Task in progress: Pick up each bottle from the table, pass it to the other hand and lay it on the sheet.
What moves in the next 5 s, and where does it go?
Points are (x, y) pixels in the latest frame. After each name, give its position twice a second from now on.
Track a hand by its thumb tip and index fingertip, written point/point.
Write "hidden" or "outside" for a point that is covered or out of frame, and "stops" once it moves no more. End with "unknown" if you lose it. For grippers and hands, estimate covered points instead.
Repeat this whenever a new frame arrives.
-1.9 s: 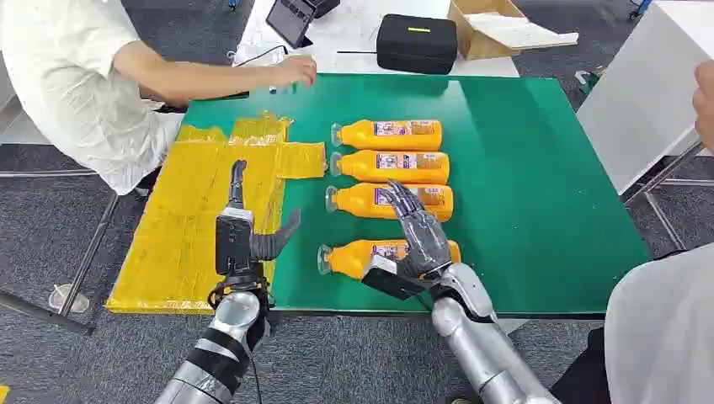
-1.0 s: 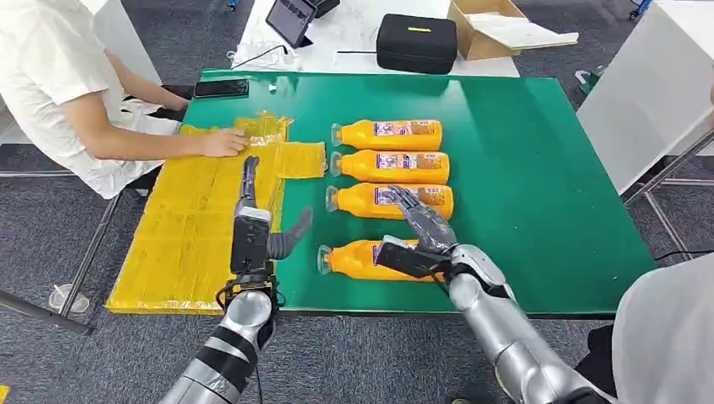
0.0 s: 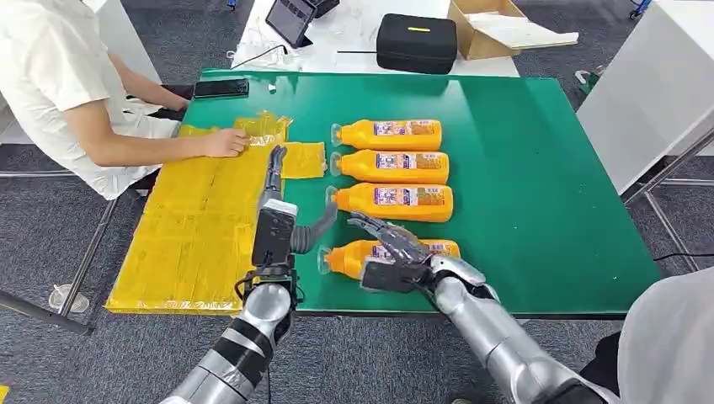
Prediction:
orange detergent bottle: (392, 259) (392, 258) (395, 254) (400, 248) (400, 247) (400, 247) (410, 246) (418, 247) (412, 243) (410, 229) (409, 225)
left robot hand: (334, 203)/(283, 147) (334, 203)/(283, 147) (334, 204)/(284, 148) (334, 204)/(284, 148) (335, 205)/(287, 149) (336, 205)/(288, 150) (337, 206)/(290, 150) (339, 207)/(293, 150) (343, 210)/(294, 156) (320, 214)/(266, 166) (297, 248)/(246, 194)
right robot hand: (364, 282)/(348, 220) (370, 277)/(359, 214) (374, 275)/(369, 213) (377, 275)/(377, 215) (385, 275)/(386, 221) (394, 274)/(401, 219) (411, 272)/(418, 225) (420, 271)/(429, 229) (424, 272)/(429, 227) (411, 268)/(430, 220) (405, 268)/(430, 220)

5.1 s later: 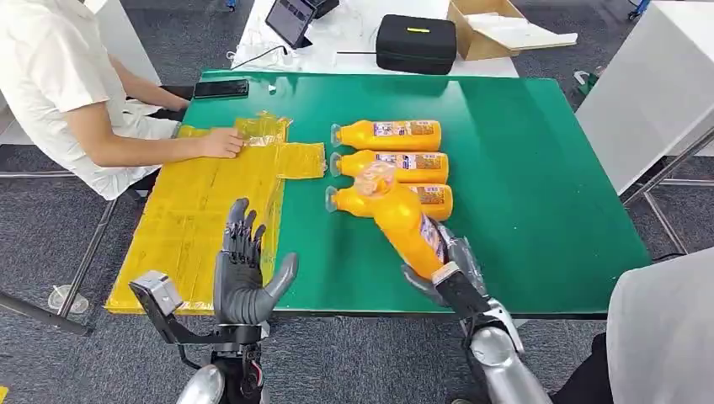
orange detergent bottle: (409, 225) (370, 220) (327, 221) (307, 227) (295, 229) (276, 226) (226, 209) (197, 206) (224, 225) (231, 234) (232, 238)
white handheld controller: hidden hidden hidden hidden hidden hidden hidden (620, 152) (607, 148) (595, 156) (636, 138)
left robot hand: (293, 256)/(243, 200) (326, 271)/(286, 209) (346, 271)/(303, 221) (334, 254)/(300, 215) (325, 251)/(297, 214) (308, 244)/(282, 212) (261, 210)/(214, 201) (223, 229)/(204, 176) (248, 237)/(236, 198) (254, 240)/(247, 206) (266, 240)/(255, 203)
right robot hand: (404, 268)/(430, 220) (370, 263)/(400, 215) (335, 267)/(359, 214) (321, 281)/(338, 220) (309, 288)/(323, 219) (300, 295)/(311, 220) (301, 309)/(307, 231) (356, 298)/(365, 220) (355, 296)/(361, 219) (322, 304)/(353, 227) (322, 304)/(354, 230)
human hand on the right: outside outside outside outside outside outside (701, 78)/(681, 103) (611, 98)/(588, 116) (589, 103)/(566, 126) (571, 118)/(548, 143) (611, 95)/(589, 117)

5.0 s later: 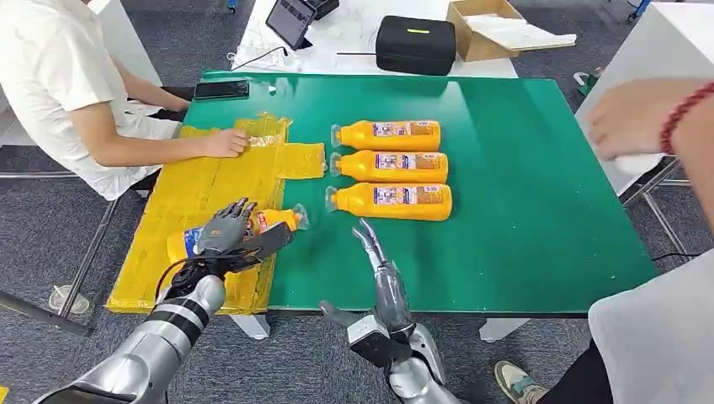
orange detergent bottle: (232, 238) (231, 239) (231, 239) (231, 239) (231, 239) (228, 236) (245, 144) (252, 119) stops
orange detergent bottle: (393, 201) (393, 201) (393, 201) (396, 222) (399, 235) (400, 236) (400, 231) (403, 224) (395, 221) (386, 227) (346, 243)
white handheld controller: (636, 138) hidden hidden (706, 19) (678, 23) (650, 41) (641, 70) (674, 48) hidden hidden hidden
left robot hand: (266, 240)/(255, 203) (284, 243)/(268, 198) (335, 268)/(319, 190) (350, 263)/(310, 196) (357, 265)/(312, 200) (366, 265)/(323, 198) (372, 256)/(328, 189) (378, 254)/(334, 186) (364, 252)/(319, 189) (315, 254)/(263, 208) (314, 269)/(267, 218)
right robot hand: (322, 304)/(354, 230) (338, 297)/(373, 228) (353, 292)/(385, 225) (409, 276)/(421, 217) (417, 274)/(434, 215) (410, 260)/(434, 206) (410, 249)/(433, 202) (418, 248)/(440, 210) (417, 260)/(429, 220) (395, 277)/(417, 233) (359, 291)/(382, 240)
human hand on the left: (244, 133)/(250, 142) (242, 133)/(247, 142) (319, 176)/(329, 190) (336, 206)/(340, 225) (339, 205)/(343, 231) (276, 213)/(288, 234) (265, 132)/(277, 144) (219, 139)/(229, 148) (205, 146)/(214, 154) stops
human hand on the right: (611, 95)/(589, 117) outside outside (707, 29)/(700, 2) (672, 32)/(656, 12) (640, 51)/(621, 37) (630, 78)/(618, 60) (668, 45)/(647, 49) outside outside outside

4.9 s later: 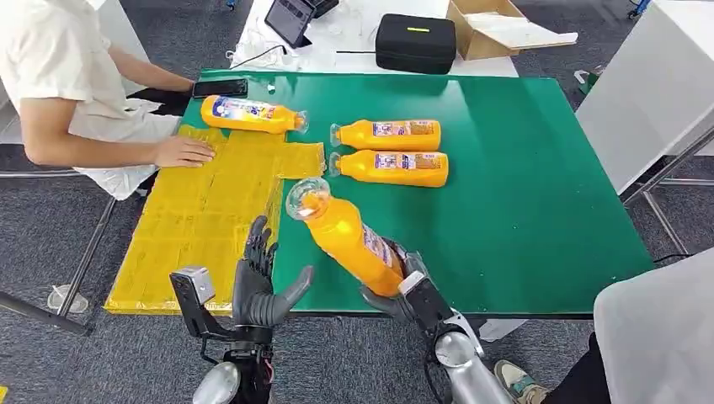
orange detergent bottle: (353, 242) (317, 247) (307, 247) (315, 248) (314, 244) (225, 229) (200, 223) (216, 231) (245, 247) (250, 249) (252, 241)
orange detergent bottle: (392, 167) (392, 167) (392, 167) (392, 167) (392, 167) (392, 167) (392, 167) (392, 167) (392, 167) (392, 168) (399, 190)
left robot hand: (310, 268)/(263, 217) (330, 272)/(284, 225) (341, 274)/(296, 231) (340, 276)/(301, 232) (336, 269)/(299, 228) (257, 240)/(210, 217) (234, 238)/(187, 204) (244, 249)/(215, 206) (267, 260)/(262, 219) (276, 257)/(273, 214) (282, 254)/(277, 213)
right robot hand: (364, 290)/(388, 240) (341, 297)/(359, 240) (330, 302)/(343, 240) (327, 305)/(345, 246) (321, 314)/(344, 250) (361, 296)/(391, 234) (384, 286)/(419, 226) (387, 279)/(426, 220) (374, 276)/(414, 215) (367, 277)/(406, 216) (367, 277)/(406, 215)
human hand on the left: (205, 143)/(215, 152) (205, 143)/(215, 152) (205, 143)/(214, 152) (205, 143)/(214, 152) (205, 143)/(214, 152) (205, 143)/(214, 152) (205, 143)/(214, 152) (205, 143)/(214, 152) (205, 143)/(214, 152) (257, 144)/(266, 159) (344, 167)/(353, 188)
human hand on the right: outside outside outside outside outside outside outside (622, 112)/(598, 129) (612, 131)/(589, 149) (612, 134)/(589, 154) (621, 122)/(598, 142)

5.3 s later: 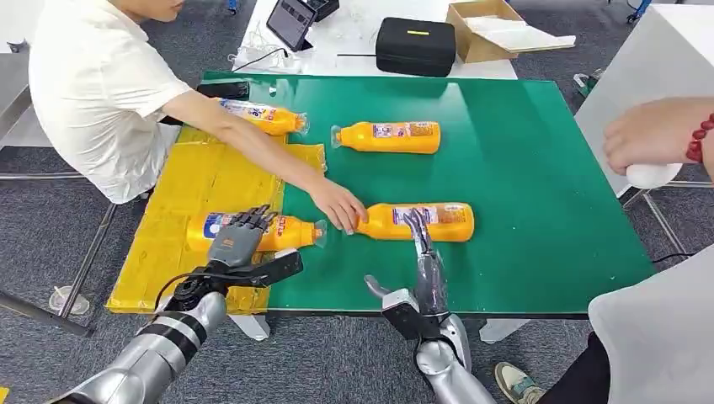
orange detergent bottle: (253, 232) (252, 238) (244, 206) (235, 174) (233, 161) stops
orange detergent bottle: (411, 221) (411, 251) (408, 251) (406, 251) (405, 251) (405, 250) (405, 249) (403, 239) (397, 240) (390, 248) (389, 261)
white handheld controller: (650, 156) hidden hidden hidden hidden hidden hidden (705, 52) hidden hidden hidden
left robot hand: (283, 252)/(277, 212) (286, 252)/(274, 208) (305, 269)/(287, 213) (325, 286)/(300, 218) (336, 292)/(309, 219) (342, 292)/(317, 218) (348, 292)/(325, 218) (354, 293)/(337, 217) (355, 294)/(331, 217) (351, 295)/(314, 217) (320, 302)/(273, 235)
right robot hand: (366, 277)/(405, 215) (361, 286)/(390, 221) (389, 288)/(410, 225) (417, 290)/(429, 228) (426, 287)/(435, 227) (423, 281)/(433, 222) (419, 275)/(432, 217) (423, 263)/(437, 217) (421, 269)/(435, 226) (417, 287)/(430, 241) (407, 308)/(427, 256)
human hand on the left: (357, 204)/(367, 220) (350, 228)/(364, 248) (301, 193)/(307, 214) (251, 158)/(250, 180) (217, 157)/(216, 178) (194, 178)/(198, 196) (171, 199)/(180, 215) stops
human hand on the right: (629, 115)/(606, 134) outside outside outside outside outside outside (710, 60)/(692, 47) outside outside outside

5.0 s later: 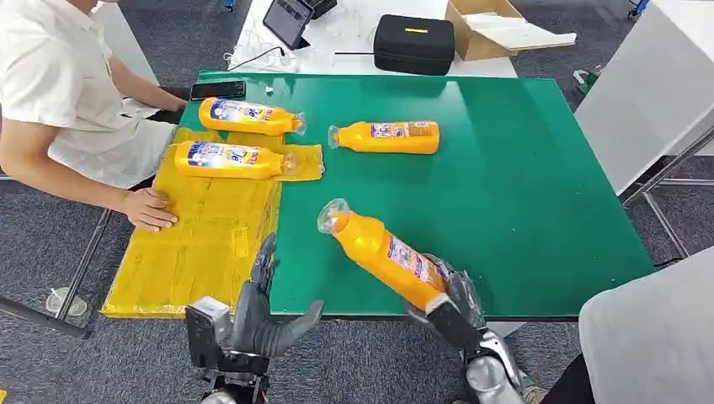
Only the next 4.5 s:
orange detergent bottle: (389, 261) (360, 252) (322, 262) (300, 266) (282, 266) (271, 266) (214, 250) (176, 234) (192, 237) (216, 246)
white handheld controller: hidden hidden hidden hidden hidden hidden (686, 140) (630, 160) (599, 176) (607, 181)
left robot hand: (320, 302)/(273, 235) (310, 302)/(269, 237) (313, 301)/(277, 241) (313, 285)/(276, 222) (312, 274)/(287, 213) (295, 272)/(277, 224) (242, 246)/(216, 223) (211, 234)/(174, 209) (226, 242)/(201, 206) (248, 248)/(241, 212)
right robot hand: (407, 308)/(427, 256) (379, 304)/(405, 249) (349, 309)/(368, 251) (332, 311)/(348, 251) (318, 316)/(333, 255) (312, 320)/(322, 249) (348, 311)/(369, 232) (386, 283)/(433, 212) (381, 275)/(430, 208) (363, 282)/(400, 213)
human hand on the left: (166, 200)/(177, 218) (166, 200)/(177, 218) (166, 200)/(177, 218) (166, 200)/(177, 218) (166, 200)/(177, 218) (261, 139)/(270, 154) (339, 114)/(336, 128) (362, 122)/(351, 136) (369, 131)/(353, 142) (376, 140)/(356, 147)
human hand on the right: outside outside outside outside outside outside (681, 107)/(638, 121) (624, 115)/(590, 127) (589, 125)/(560, 141) (591, 132)/(563, 155)

